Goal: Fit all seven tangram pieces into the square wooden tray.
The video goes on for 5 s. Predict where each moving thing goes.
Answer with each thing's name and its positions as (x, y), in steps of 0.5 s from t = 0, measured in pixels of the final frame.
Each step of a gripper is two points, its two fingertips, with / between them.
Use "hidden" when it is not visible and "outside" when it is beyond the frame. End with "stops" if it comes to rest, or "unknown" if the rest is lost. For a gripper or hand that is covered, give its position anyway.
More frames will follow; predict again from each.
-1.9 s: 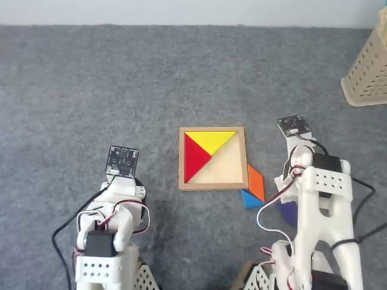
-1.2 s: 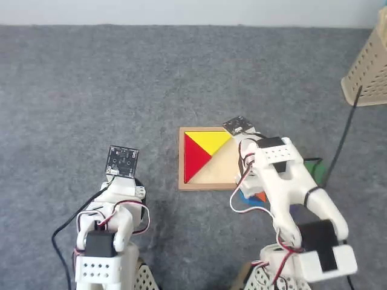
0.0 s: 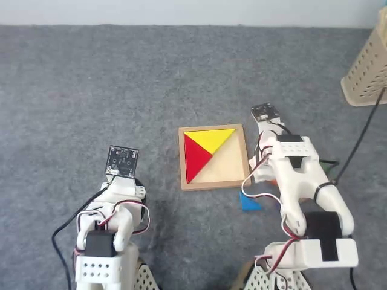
orange parallelogram: (272, 174) (266, 173) (252, 156) (223, 160) (230, 159) (234, 152) stops
right gripper: (264, 175)/(279, 171) (259, 173)/(274, 168) (247, 158)/(262, 153) (220, 165)/(229, 154) (224, 160)/(237, 155) (227, 151)/(242, 152) (226, 152)/(242, 154) (261, 144)/(276, 144) (243, 155)/(251, 153) (238, 158)/(243, 156) (236, 156)/(241, 154)

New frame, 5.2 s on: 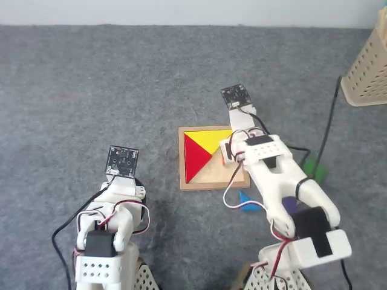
orange parallelogram: (229, 152) (226, 155) (225, 165) (224, 167) (223, 168) (222, 170) (213, 174) (206, 175) stops
right gripper: (233, 153)/(238, 151) (230, 154)/(235, 152) (233, 165)/(238, 163) (231, 167)/(235, 164) (228, 168)/(233, 165) (226, 170)/(230, 167) (216, 175)/(220, 172) (215, 178)/(219, 175) (221, 180)/(225, 176) (219, 179)/(223, 175) (242, 179)/(246, 176)

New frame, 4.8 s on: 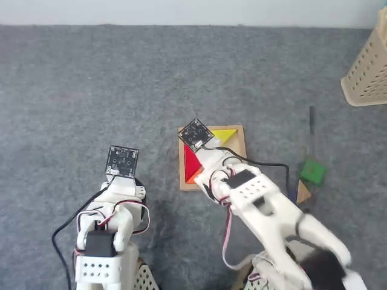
purple triangle: (289, 211) (289, 211) (289, 211) (289, 211) (289, 211) (289, 211) hidden (297, 195) (289, 172) (281, 163) (277, 158)
small brown triangle: (303, 192) hidden hidden hidden hidden hidden hidden hidden (302, 179) stops
right gripper: (218, 179)/(222, 175) (277, 178)/(282, 176) (289, 196)/(294, 193) (292, 192)/(297, 189) (286, 200)/(291, 198) (281, 213)/(286, 210) (291, 220)/(296, 217) (298, 199)/(303, 198) (288, 175)/(294, 173) (279, 163)/(284, 160) (276, 160)/(282, 157)

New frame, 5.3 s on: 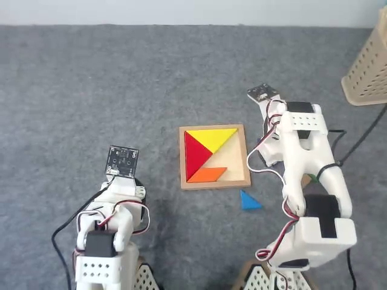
small brown triangle: (302, 179) (302, 179) (302, 179) (302, 179) hidden hidden hidden hidden hidden hidden (271, 168)
right gripper: (275, 159)/(281, 156) (303, 158)/(309, 157) (300, 166)/(305, 164) (300, 179)/(306, 177) (302, 183)/(307, 181) (298, 179)/(304, 176) (288, 175)/(293, 173) (287, 177)/(291, 174) (281, 177)/(286, 173) stops

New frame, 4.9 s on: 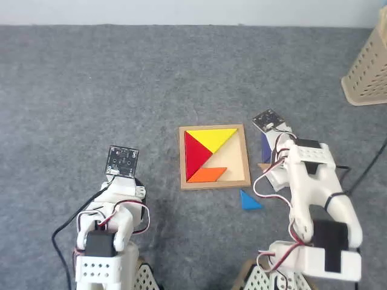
small brown triangle: (271, 168) (271, 168) (271, 168) hidden hidden hidden hidden hidden hidden hidden (213, 162)
right gripper: (279, 176)/(284, 173) (278, 174)/(282, 171) (270, 180)/(279, 174) (265, 174)/(279, 163) (266, 168)/(278, 158) (254, 164)/(264, 155) (228, 159)/(235, 149) (216, 160)/(218, 148) (215, 164)/(215, 152) stops

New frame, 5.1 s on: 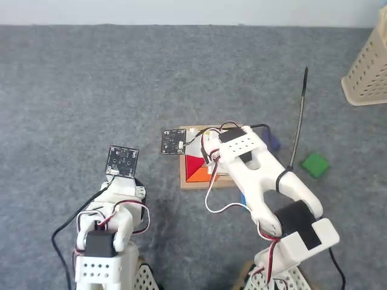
right gripper: (216, 165)/(217, 153) (216, 165)/(217, 151) (216, 156)/(220, 142) (216, 160)/(219, 147) (215, 163)/(218, 151) (215, 158)/(219, 149) (220, 156)/(224, 152) (221, 161)/(225, 157) (221, 161)/(225, 158) (221, 162)/(225, 158) (240, 152)/(245, 149)

